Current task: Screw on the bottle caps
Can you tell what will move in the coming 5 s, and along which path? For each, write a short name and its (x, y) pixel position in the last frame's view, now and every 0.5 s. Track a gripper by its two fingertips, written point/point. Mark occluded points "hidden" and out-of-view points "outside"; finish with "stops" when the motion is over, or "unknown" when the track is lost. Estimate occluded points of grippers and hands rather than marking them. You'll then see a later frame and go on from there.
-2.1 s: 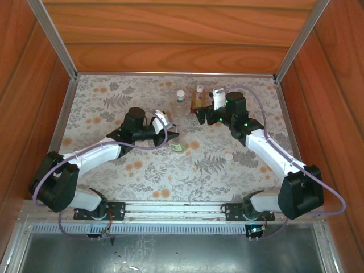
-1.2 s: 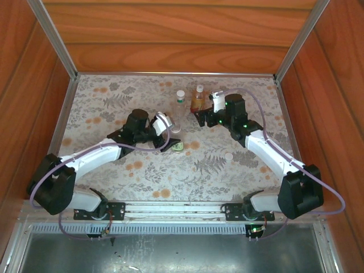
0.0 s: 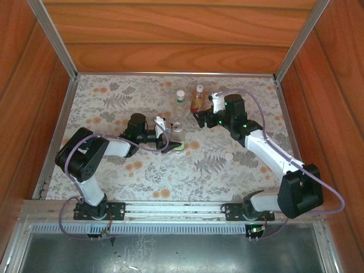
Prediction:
clear bottle with green label: (178, 138) (179, 138) (179, 138) (186, 139) (187, 139) stops
robot's left gripper: (178, 128)/(181, 144) (179, 128)/(182, 143) (180, 130)/(182, 140) (187, 131)/(191, 141) (185, 130)/(192, 139) (185, 130)/(192, 139) stops
robot's right gripper: (194, 114)/(211, 108) (194, 115)/(211, 109) (195, 116)/(211, 110) (212, 132)/(230, 133) (222, 155)/(236, 159) (225, 155)/(235, 158) (224, 153)/(234, 156) (224, 154)/(232, 157) (224, 156)/(232, 158) (219, 144)/(227, 145) (201, 125)/(210, 125)

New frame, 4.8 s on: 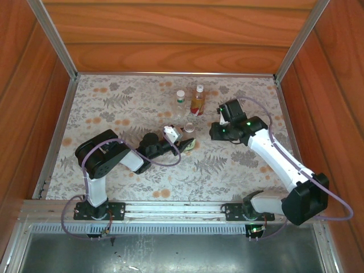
robot's right gripper: (210, 133)/(219, 134) (192, 122)/(201, 120) (189, 127)/(198, 124) (188, 127)/(197, 125) (188, 127)/(196, 124) (187, 128)/(197, 124) (189, 123)/(200, 119) (192, 122)/(199, 119) (192, 122)/(195, 122) (194, 132)/(197, 131) (192, 121)/(195, 121)

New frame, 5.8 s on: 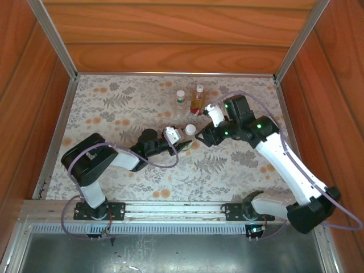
clear bottle with green label: (186, 140) (184, 141) (181, 143) (179, 144) (179, 144) (178, 143) (178, 143) stops
white bottle cap: (191, 129) hidden hidden hidden hidden (188, 140) hidden hidden hidden (184, 140) (185, 142)
robot's left gripper: (187, 131)/(191, 141) (182, 134)/(185, 145) (182, 137)/(185, 149) (182, 138)/(185, 149) (182, 137)/(185, 149) (180, 134)/(183, 145) (180, 133)/(183, 145) (178, 135)/(181, 146) stops
robot's right gripper: (196, 137)/(206, 129) (198, 151)/(199, 134) (191, 147)/(190, 134) (190, 150)/(189, 137) (190, 148)/(189, 137) (185, 142)/(190, 136) (184, 143)/(196, 134) (189, 149)/(190, 135) (187, 146)/(187, 136) (181, 144)/(188, 140) (188, 148)/(193, 135)

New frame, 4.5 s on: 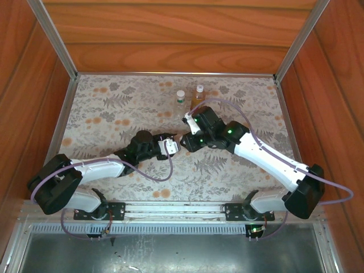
clear bottle with green label: (176, 144) (176, 144) (176, 145) (176, 145) (175, 144) (175, 143) (176, 143) (177, 135) (177, 127) stops
white bottle cap: (184, 140) (185, 142) hidden (185, 142) (184, 140) (179, 131) (180, 130) (179, 122) (178, 114) stops
robot's left gripper: (177, 135)/(180, 146) (177, 136)/(180, 147) (177, 136)/(180, 148) (177, 137)/(180, 148) (176, 135)/(179, 147) (175, 132)/(180, 143) (175, 132)/(181, 146) (160, 137)/(171, 155) (152, 138)/(165, 154) (141, 126)/(158, 139) (104, 116)/(124, 120)
robot's right gripper: (181, 143)/(188, 140) (188, 148)/(193, 136) (185, 148)/(186, 137) (184, 147)/(186, 139) (183, 146)/(189, 133) (177, 140)/(185, 128) (174, 134)/(179, 127) (176, 119)/(182, 115) (171, 114)/(178, 108) (184, 111)/(202, 100) (232, 120)/(253, 119)

